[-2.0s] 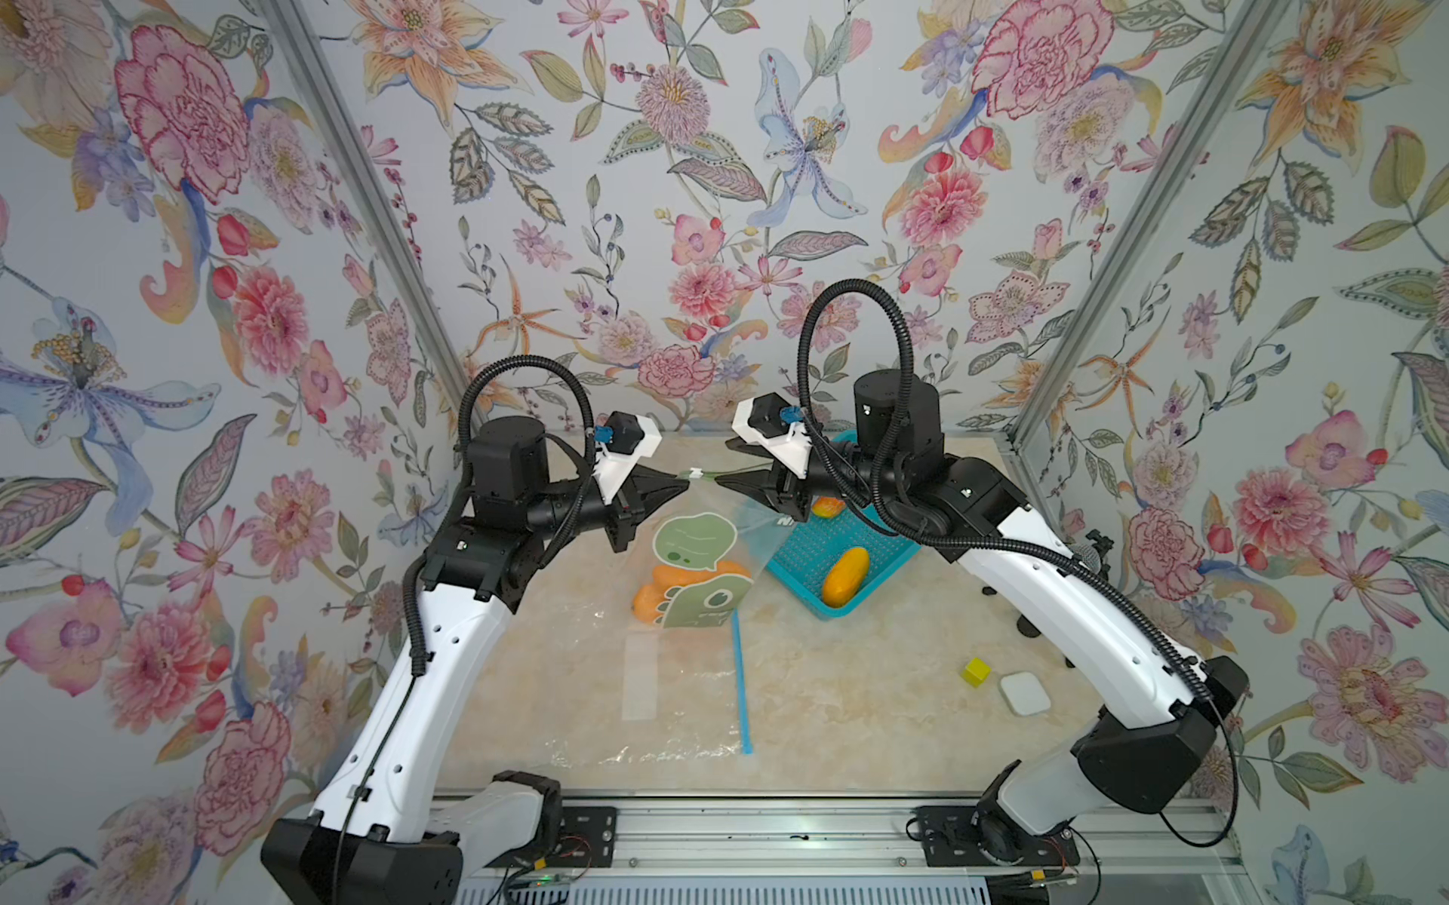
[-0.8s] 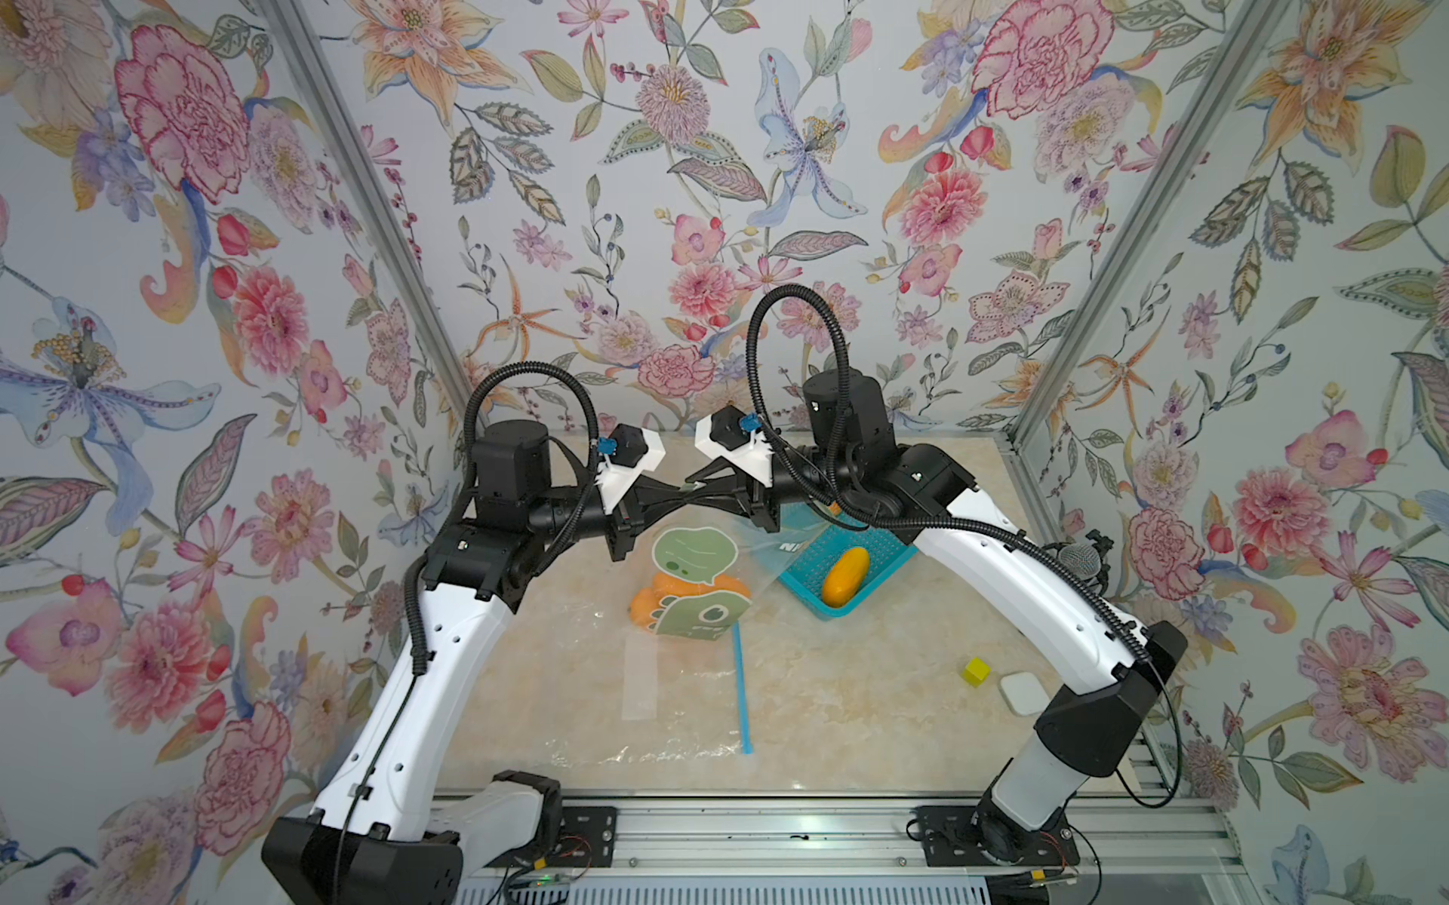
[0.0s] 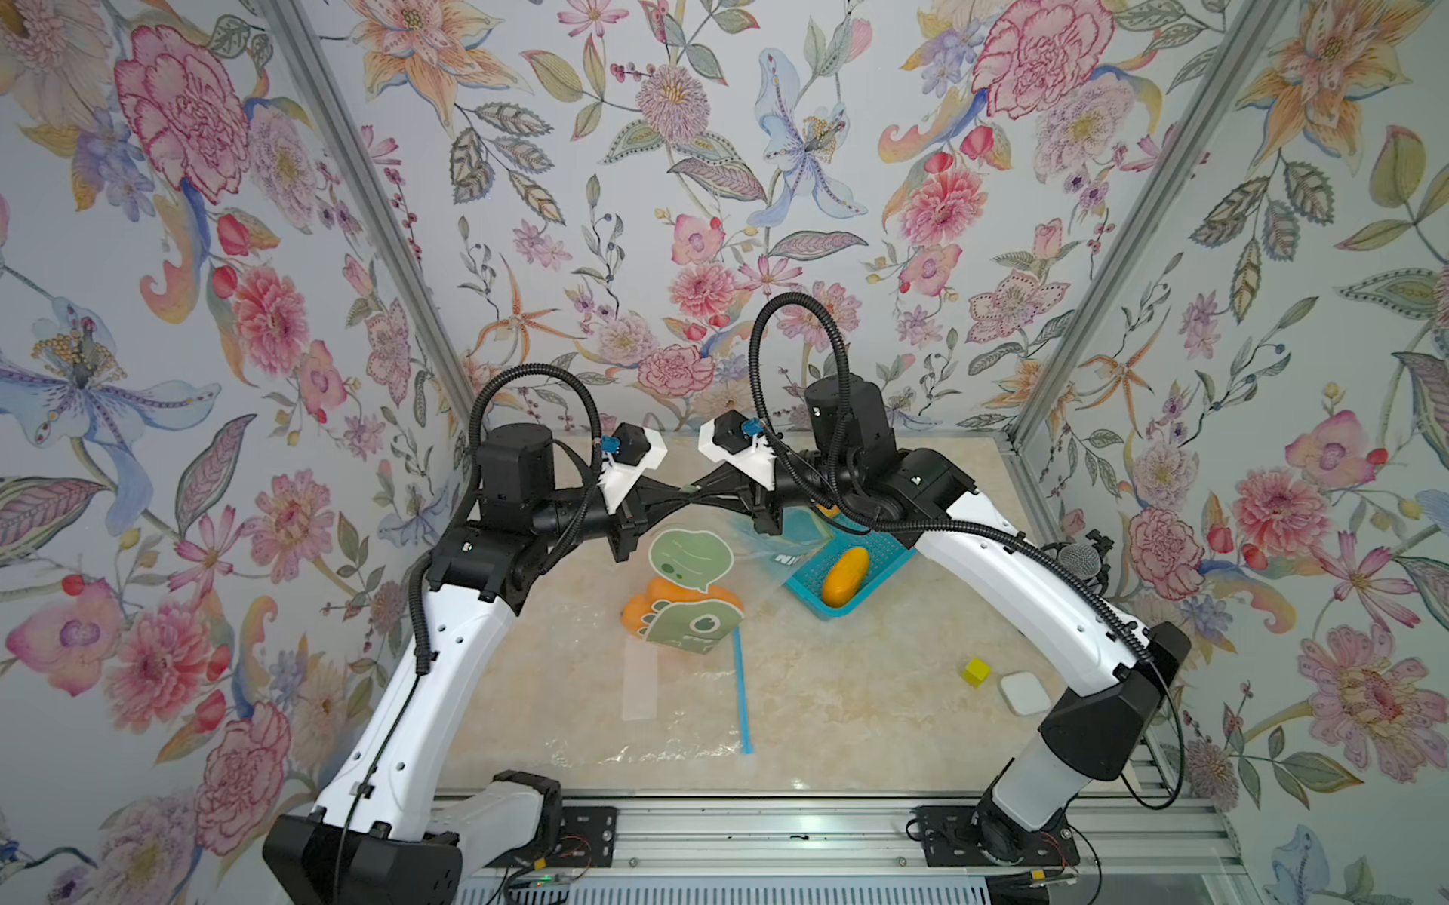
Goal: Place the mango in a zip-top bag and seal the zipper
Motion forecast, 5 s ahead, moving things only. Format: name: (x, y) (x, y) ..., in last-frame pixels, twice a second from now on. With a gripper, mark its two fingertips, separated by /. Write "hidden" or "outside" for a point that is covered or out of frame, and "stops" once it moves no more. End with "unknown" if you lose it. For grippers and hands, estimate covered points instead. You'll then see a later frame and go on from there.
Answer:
zip bag with green print: (716, 563) (713, 561) (710, 555) (706, 544) (698, 533) (687, 528) (654, 515) (637, 505) (657, 475) stops
orange mango: (661, 611) (658, 611) (659, 607) (667, 594) (667, 583) (658, 577) (622, 565) (610, 558) (645, 534) (659, 518) (663, 516)
robot's left gripper: (689, 496)/(689, 496) (689, 495)/(689, 495) (670, 474)/(670, 474) (649, 453)/(649, 454) (632, 446)/(632, 446) (622, 445)/(622, 445) (576, 441)/(577, 441) (584, 458)/(585, 458) (585, 429)/(585, 429) (600, 436)/(600, 436) (584, 463)/(586, 462)
robot's right gripper: (692, 494)/(693, 490) (702, 492)/(702, 488) (738, 495)/(739, 492) (787, 495)/(788, 492) (787, 495)/(788, 492) (785, 497)/(786, 494) (725, 481)/(727, 478) (714, 446)/(716, 444) (714, 393)/(717, 392) (717, 366)/(720, 365) (706, 417)/(740, 396)

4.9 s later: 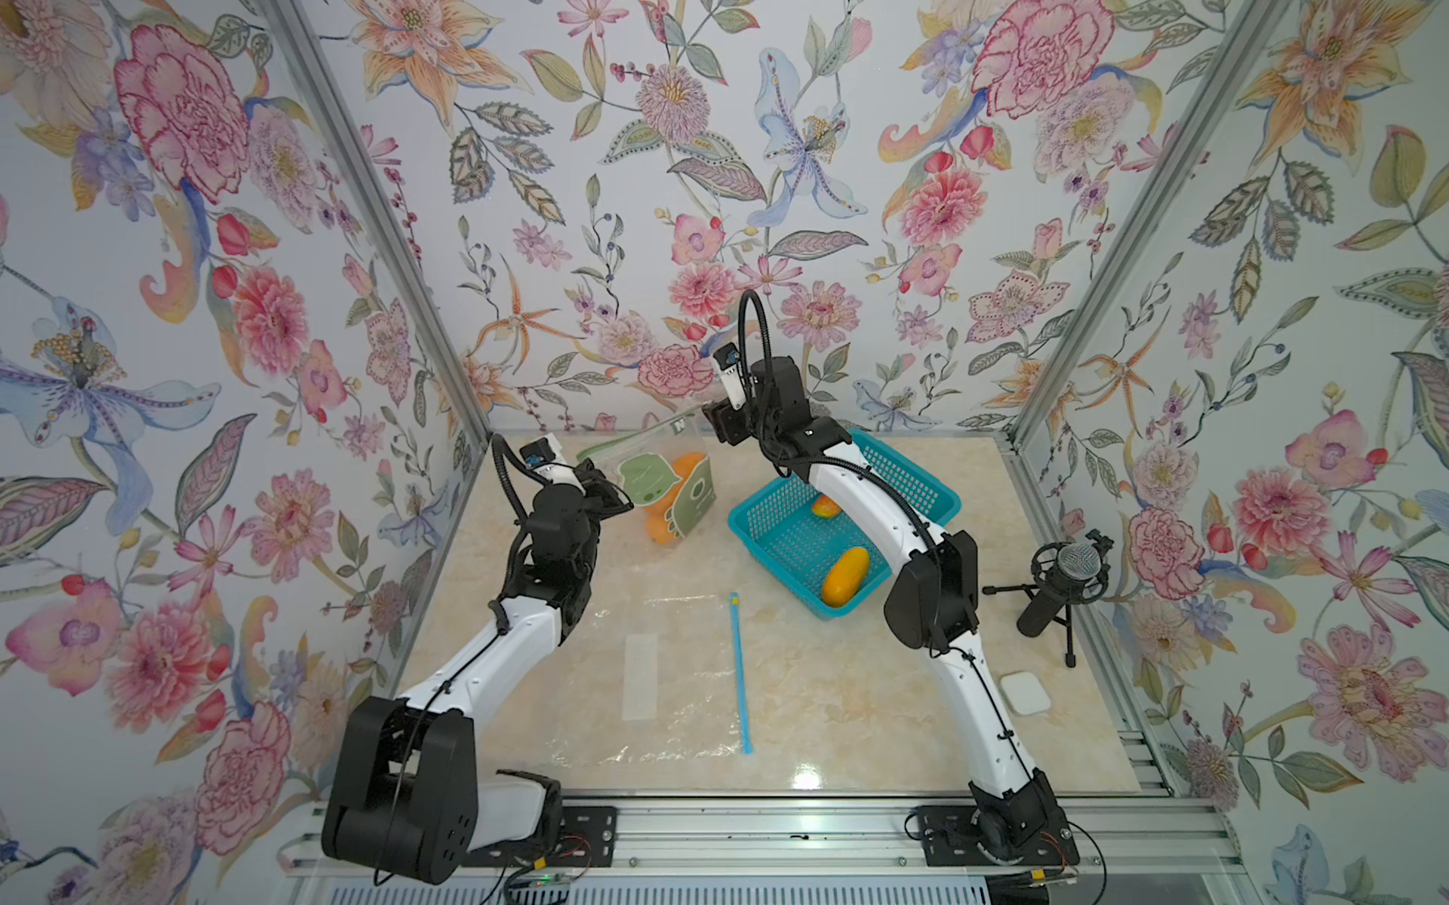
clear bag with blue zipper: (648, 679) (648, 679) (648, 679) (648, 679) (648, 679) (648, 679) (647, 678) (646, 677) (653, 668) (670, 644) (677, 629)
robot's left gripper: (588, 462)/(589, 462) (568, 470)/(592, 459) (551, 472)/(603, 449) (610, 581)/(648, 567) (636, 636)/(668, 626) (721, 628)/(760, 632) (728, 652)/(754, 657) (730, 656)/(741, 658) (737, 652)/(737, 652) (738, 585)/(738, 585) (734, 580)/(735, 580)
robot's right gripper: (706, 406)/(738, 387) (726, 418)/(770, 395) (739, 532)/(787, 517) (751, 642)/(795, 639) (759, 642)/(779, 644) (829, 644)/(850, 648) (856, 641)/(883, 649) (856, 640)/(884, 647) (847, 638)/(878, 644) (781, 624)/(811, 630) (744, 601)/(775, 603)

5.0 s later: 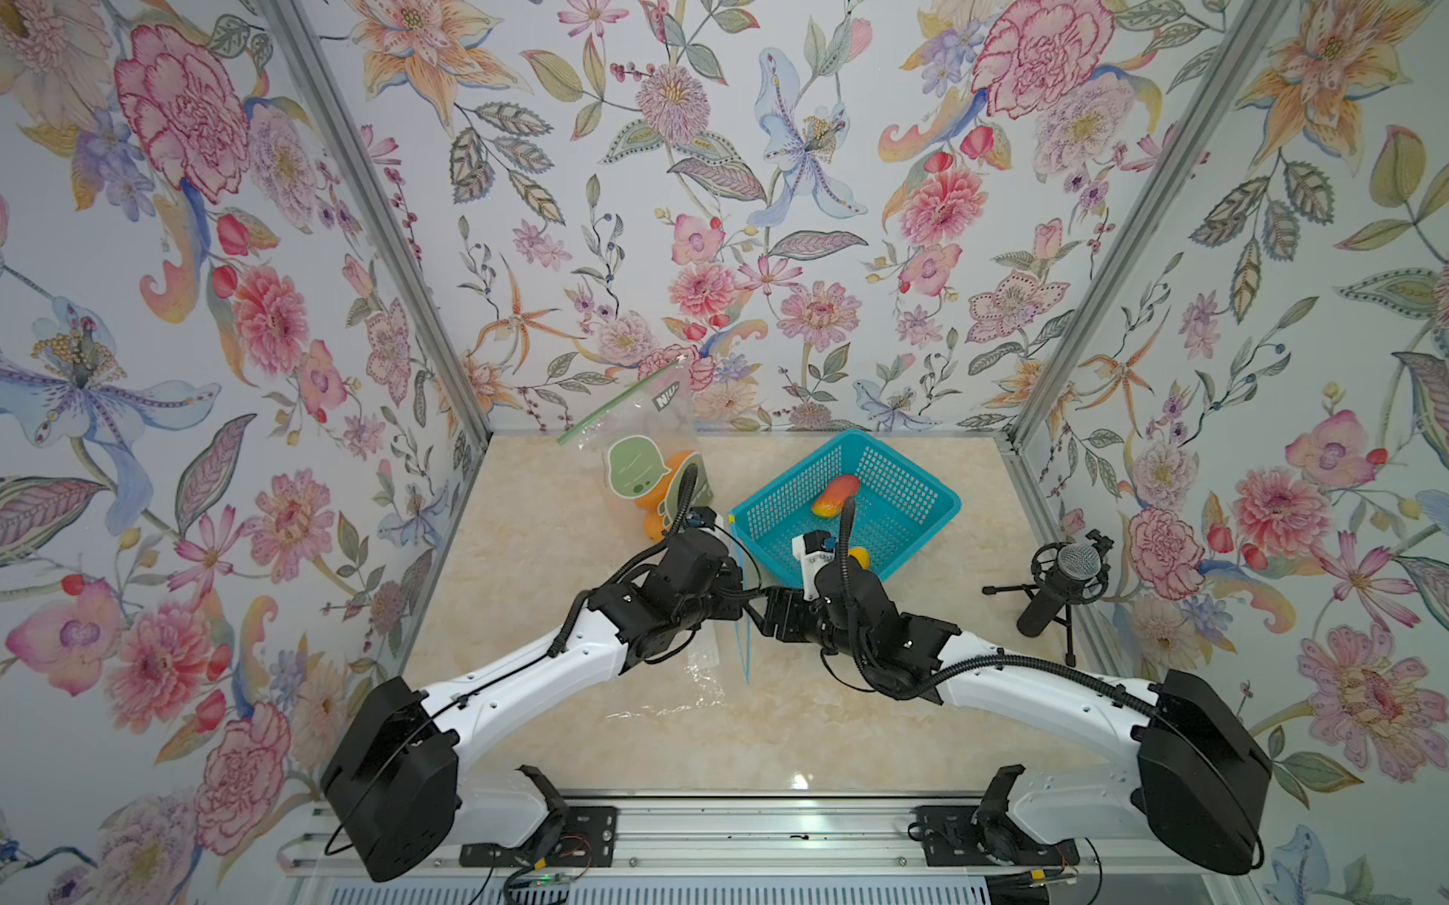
clear bag with blue zipper: (677, 629) (688, 622) (697, 595) (688, 578) stops
red-yellow mango: (835, 495) (835, 495) (835, 495) (835, 495) (835, 495) (835, 495) (837, 497) (839, 495) (797, 476) (741, 501) (740, 527)
robot's left gripper: (734, 580)/(735, 580) (733, 571)/(733, 571) (703, 537)/(703, 537) (711, 514)/(712, 514) (711, 521)/(711, 521) (715, 518)/(715, 518) (717, 517)/(717, 517) (715, 518)/(715, 518) (715, 517)/(715, 517) (718, 515)/(718, 515) (717, 505)/(717, 505)
robot's right gripper: (744, 601)/(775, 603) (744, 597)/(775, 598) (766, 533)/(792, 530) (759, 534)/(786, 528) (808, 494)/(845, 497) (833, 475)/(871, 487) (823, 484)/(855, 496) (828, 492)/(848, 500) (780, 471)/(801, 471) (724, 500)/(746, 491) (731, 530)/(753, 520)

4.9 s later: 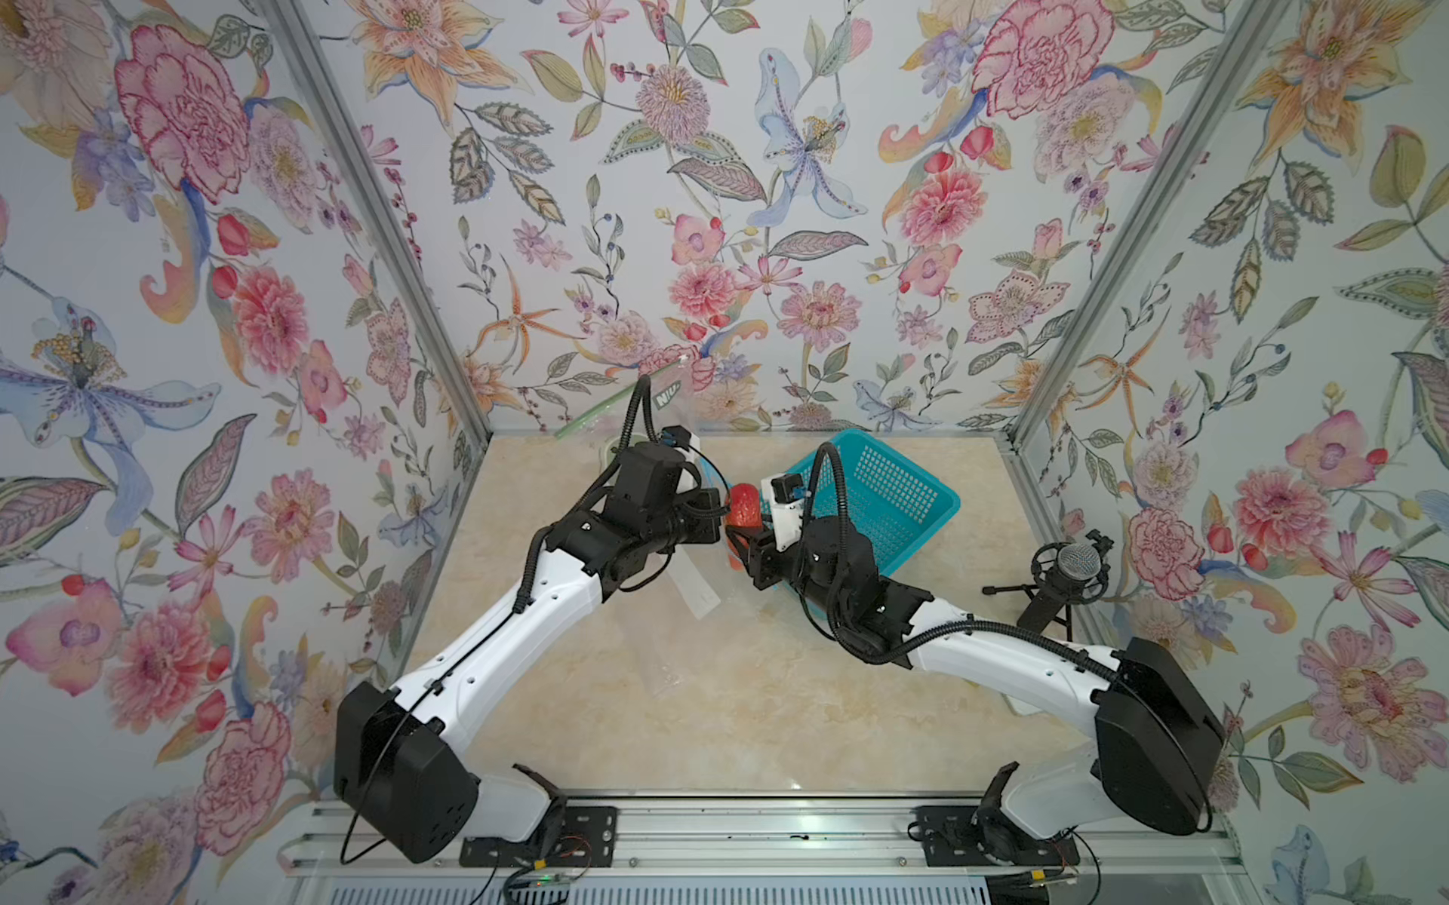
red-yellow mango: (743, 520) (734, 543) (718, 578) (700, 614) stops
robot's right gripper: (730, 528)/(752, 518) (717, 549)/(756, 528) (741, 517)/(785, 499) (830, 477)/(867, 482) (841, 515)/(882, 521) (830, 537)/(871, 540) (815, 538)/(853, 541) (815, 529)/(856, 531) (822, 555)/(866, 556) (800, 561)/(839, 563) (816, 570)/(839, 569)

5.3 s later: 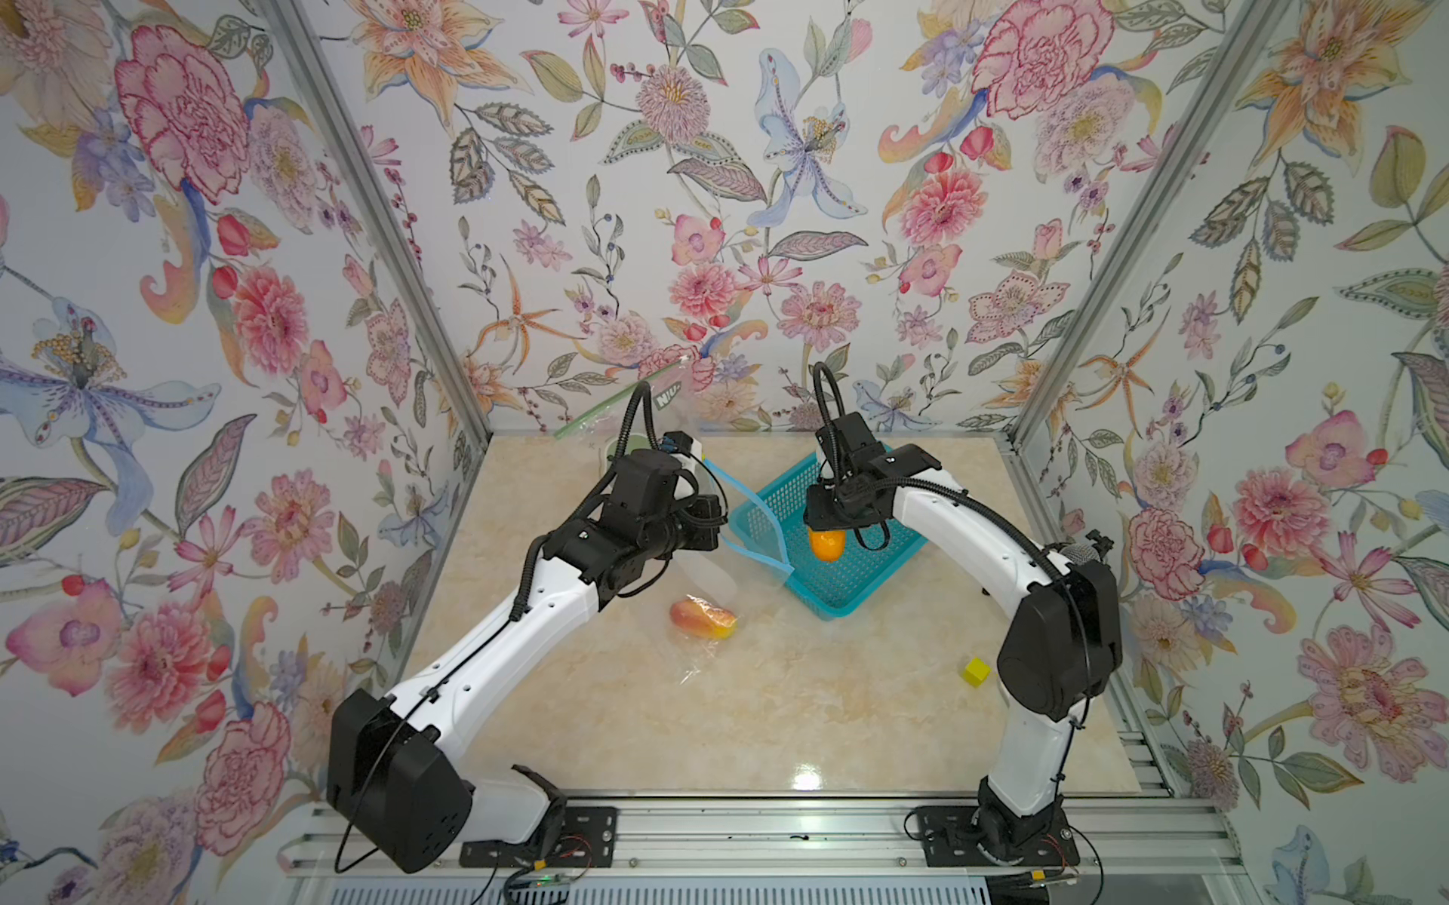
clear bag with blue zipper: (713, 568) (713, 568) (719, 563) (724, 553) (729, 545) (729, 545) (733, 532) (762, 548) (793, 562) stops
red-yellow mango: (702, 618) (702, 618) (709, 612) (714, 607) (718, 602) (718, 602) (743, 592) (784, 626) (785, 647) stops
yellow-orange mango: (826, 529) (772, 498) (744, 517) (726, 544) (711, 568) (711, 568) (713, 570) (751, 596) stops
robot's left gripper: (719, 510)/(719, 510) (720, 509)/(721, 509) (722, 502)/(722, 502) (720, 501)/(720, 501) (719, 493)/(719, 493) (719, 491)/(719, 491) (711, 480)/(712, 480) (634, 484)/(651, 481) (635, 532)/(686, 544) (666, 475)/(710, 513) (714, 450)/(733, 494)
robot's right gripper: (809, 517)/(834, 515) (754, 480)/(779, 472) (727, 494)/(754, 485) (723, 499)/(761, 487) (774, 542)/(818, 524) (767, 551)/(799, 536) (773, 527)/(774, 527) (823, 540)/(824, 539) (848, 556)/(849, 554) stops

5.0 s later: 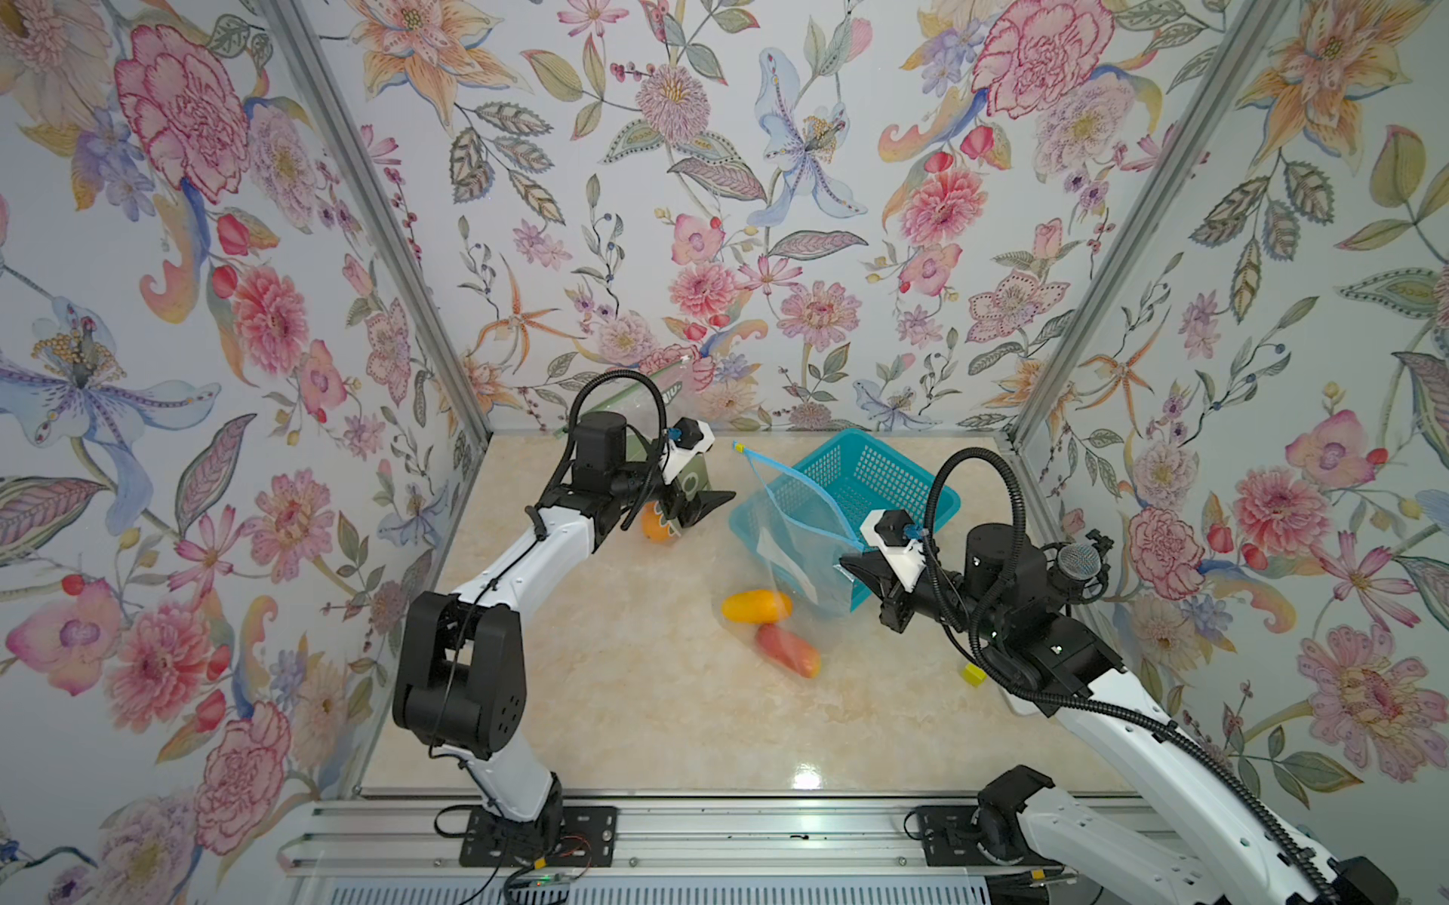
red-yellow mango: (786, 649) (786, 649) (787, 649) (784, 645) (777, 638) (752, 613) stops
yellow-orange mango: (756, 606) (756, 606) (756, 606) (754, 602) (747, 595) (727, 568) stops
robot's left gripper: (711, 448)/(733, 493) (733, 452)/(739, 480) (738, 469)/(739, 477) (740, 465)/(740, 466) stops
robot's right gripper: (842, 560)/(842, 559) (841, 558)/(842, 557) (844, 554)/(845, 553) (846, 553)/(847, 552) (844, 543)/(873, 513) (793, 449)/(815, 427) (735, 465)/(745, 449) (735, 462)/(743, 449) (737, 462)/(749, 445) (744, 457)/(746, 454) (761, 462)/(763, 459)

